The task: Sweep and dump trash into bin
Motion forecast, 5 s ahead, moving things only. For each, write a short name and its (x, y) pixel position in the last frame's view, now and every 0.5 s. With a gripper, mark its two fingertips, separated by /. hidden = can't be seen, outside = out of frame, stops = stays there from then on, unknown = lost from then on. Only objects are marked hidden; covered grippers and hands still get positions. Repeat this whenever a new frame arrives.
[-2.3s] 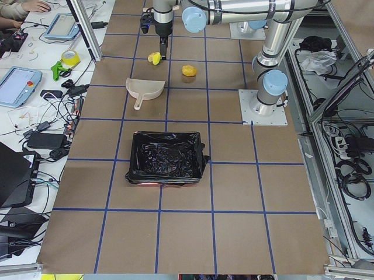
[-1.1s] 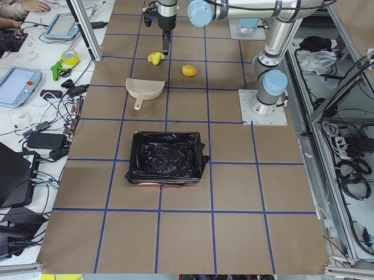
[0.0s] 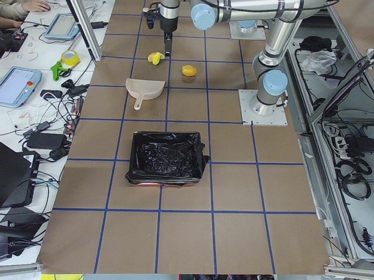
beige hand brush with black bristles: hidden hidden hidden hidden hidden (159, 24) (163, 37) (166, 50) (162, 55) (158, 61) (156, 64)
yellow sponge piece: (156, 60) hidden hidden hidden hidden hidden hidden hidden hidden (147, 73) (147, 74)
pale crescent-shaped food piece: (155, 57) hidden hidden hidden hidden hidden hidden hidden hidden (148, 70) (148, 71)
robot's left gripper: (167, 56)/(167, 44) (168, 65)/(158, 55) (167, 74)/(152, 67) (161, 83)/(146, 78) (152, 91)/(137, 87) (146, 97)/(131, 94) (146, 101)/(131, 98) (147, 102)/(132, 100) (142, 101)/(137, 101) stops
robot's right gripper: (168, 11)/(169, 4) (171, 12)/(172, 8) (172, 12)/(173, 9) (173, 11)/(173, 9) (172, 8)/(172, 6) (175, 24)/(175, 21) (180, 40)/(181, 37) (182, 50)/(182, 47) (178, 55)/(179, 52) (176, 61)/(177, 59) (174, 66)/(175, 63)

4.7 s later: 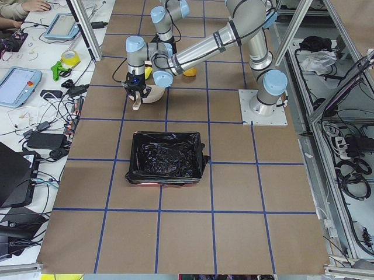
beige dustpan: (146, 94) (145, 92) (144, 91) (144, 90) (144, 90) (144, 90) (144, 90) (146, 89) (156, 88) (165, 87) (173, 87)
beige hand brush with black bristles: (157, 64) (156, 65) (155, 67) (155, 71) (154, 74) (154, 76) (153, 66) (154, 56) (170, 53) (187, 49) (197, 49)
yellow sponge piece: (147, 73) (147, 74) (146, 77) (142, 83) (139, 88) (139, 89) (139, 89) (141, 89) (151, 88) (161, 87) (169, 87)
pale crescent-shaped food piece: (148, 70) (148, 71) (146, 74) (144, 79) (142, 84) (142, 86) (142, 86) (144, 86) (154, 85) (164, 84) (171, 84)
robot's left gripper: (141, 103)/(136, 102) (142, 101)/(137, 100) (142, 101)/(137, 100) (142, 100)/(136, 99) (142, 99)/(136, 99) (142, 99)/(136, 99) (142, 99)/(136, 99) (143, 98)/(138, 98) (152, 98)/(147, 97) (164, 97)/(158, 96) (174, 96)/(168, 96)
robot's right gripper: (175, 64)/(176, 61) (174, 66)/(175, 63) (174, 68)/(174, 66) (174, 72)/(174, 70) (174, 76)/(174, 74) (172, 76)/(173, 74) (172, 69)/(173, 67) (173, 53)/(173, 51) (193, 42)/(194, 40) (211, 47)/(212, 44) (217, 50)/(218, 48)

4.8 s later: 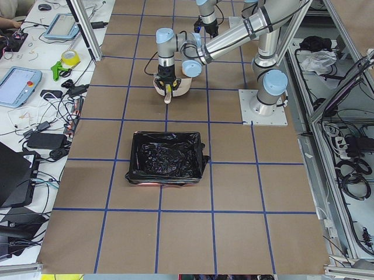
beige dustpan: (172, 87) (174, 87) (177, 88) (178, 88) (178, 88) (178, 88) (178, 88) (176, 85) (174, 81) (167, 72) (169, 82)
beige hand brush with black bristles: (198, 47) (197, 54) (196, 60) (193, 65) (189, 69) (185, 73) (182, 69) (178, 56) (174, 38) (164, 20) (163, 16)
orange-yellow toy potato: hidden hidden (189, 71) (188, 73) (187, 78) (186, 83) (186, 82) (185, 79) (183, 75) (177, 64) (178, 75)
robot's left gripper: (171, 96)/(166, 96) (174, 97)/(169, 96) (176, 98)/(170, 97) (177, 98)/(171, 97) (176, 98)/(171, 97) (176, 98)/(171, 97) (176, 98)/(170, 97) (176, 98)/(170, 97) (173, 92)/(167, 91) (167, 85)/(161, 84) (162, 89)/(156, 88)
robot's right gripper: (216, 50)/(217, 47) (219, 52)/(219, 49) (220, 57)/(220, 54) (216, 64)/(216, 61) (210, 69)/(211, 67) (204, 74)/(205, 71) (201, 71)/(202, 68) (200, 61)/(200, 58) (193, 38)/(193, 35) (180, 20)/(181, 18) (174, 9)/(175, 7)

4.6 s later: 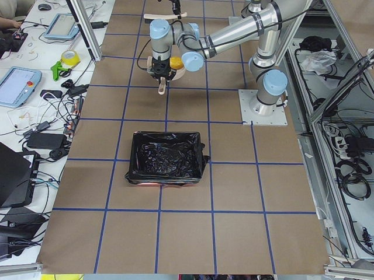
beige dustpan: (166, 71) (169, 83) (172, 96) (175, 109) (175, 126) (174, 143) (172, 157) (167, 163) (155, 160) (154, 160) (152, 161)
beige hand brush with black bristles: (163, 18) (162, 16) (162, 13) stops
yellow sponge piece: hidden hidden hidden (169, 107) (168, 124) (167, 141) (165, 155) (160, 159) (149, 153) stops
pale crescent-shaped food piece: hidden hidden hidden (169, 106) (169, 121) (168, 138) (166, 151) (162, 155) (154, 150) (158, 150) (162, 151)
orange-yellow toy potato: (176, 63) (178, 77) (180, 91) (182, 105) (182, 122) (181, 139) (180, 154) (175, 160) (176, 153) (178, 152) (180, 152)
robot's left gripper: (166, 85)/(161, 84) (162, 90)/(156, 89) (163, 108)/(156, 107) (165, 127)/(158, 125) (165, 146)/(158, 144) (162, 164)/(155, 161) (154, 175)/(147, 171) (148, 177)/(141, 173) (136, 165)/(130, 160) (139, 158)/(133, 153) (136, 160)/(130, 154)
robot's right gripper: (179, 19)/(180, 17) (174, 8)/(174, 6) (174, 7)/(174, 5) (175, 9)/(175, 7) (176, 10)/(176, 8) (176, 11)/(176, 8) (176, 11)/(176, 7) (174, 3)/outside outside outside outside

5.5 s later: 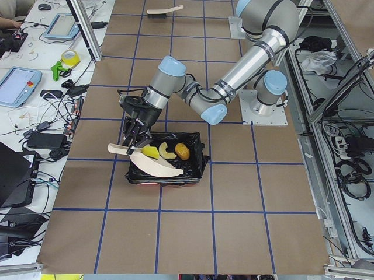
beige dustpan: (151, 162) (144, 158) (143, 151) (143, 143) (143, 141) (143, 139) (143, 137) (144, 133) (144, 122) (146, 107) (150, 93)
yellow sponge piece: (150, 152) (146, 154) hidden hidden hidden hidden (150, 167) stops
robot's left gripper: (129, 155)/(124, 150) (120, 146)/(117, 141) (118, 134)/(115, 130) (120, 124)/(116, 121) (121, 121)/(118, 118) (123, 118)/(119, 115) (124, 111)/(121, 110) (123, 108)/(120, 106) (119, 101)/(116, 98) (125, 93)/(121, 89) (134, 86)/(129, 82)

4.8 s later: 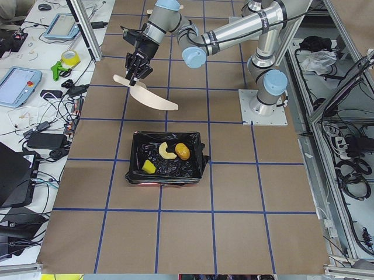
beige dustpan: (150, 96) (150, 88) (150, 80) (146, 83) (142, 85) (141, 88) stops
robot's left gripper: (131, 86)/(126, 82) (140, 87)/(134, 83) (145, 88)/(139, 86) (145, 92)/(140, 90) (141, 97)/(135, 96) (141, 101)/(135, 100) stops

